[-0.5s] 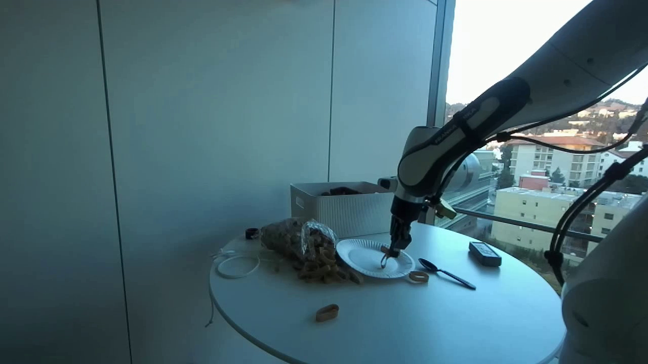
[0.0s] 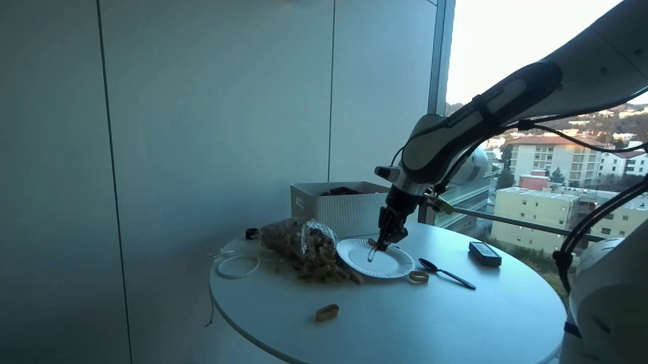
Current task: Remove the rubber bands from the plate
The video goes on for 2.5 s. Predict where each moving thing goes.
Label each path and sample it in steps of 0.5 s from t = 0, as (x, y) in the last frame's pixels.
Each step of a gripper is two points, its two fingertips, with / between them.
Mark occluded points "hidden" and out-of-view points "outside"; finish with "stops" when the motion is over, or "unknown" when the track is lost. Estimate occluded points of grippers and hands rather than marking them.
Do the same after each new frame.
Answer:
tan rubber band: (373, 250) (350, 249) (335, 262) (332, 267) (331, 271) (330, 274)
gripper: (380, 246)/(382, 250) (356, 243)/(359, 247) (340, 252)/(343, 256) (330, 253)/(340, 265) (346, 236)/(356, 257) (399, 245)/(402, 261)

